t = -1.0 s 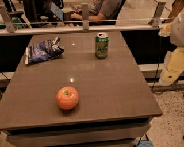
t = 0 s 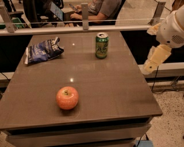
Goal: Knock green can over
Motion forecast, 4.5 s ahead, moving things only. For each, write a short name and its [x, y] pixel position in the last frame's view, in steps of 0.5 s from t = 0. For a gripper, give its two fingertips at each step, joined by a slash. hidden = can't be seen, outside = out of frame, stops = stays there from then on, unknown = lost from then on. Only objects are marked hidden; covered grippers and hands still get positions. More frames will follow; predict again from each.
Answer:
green soda can: [102, 46] [102, 46] [102, 46] [101, 46] [100, 46] [97, 49] [87, 59] [80, 65] [79, 67] [80, 67]
robot gripper: [145, 73]/[148, 32] [131, 68]/[137, 33] [117, 63]/[126, 35] [109, 62]/[117, 35] [101, 62]/[107, 36] [95, 62]/[99, 37] [91, 65]/[93, 38] [91, 72]/[89, 41] [93, 75]/[90, 42] [100, 73]/[97, 40]

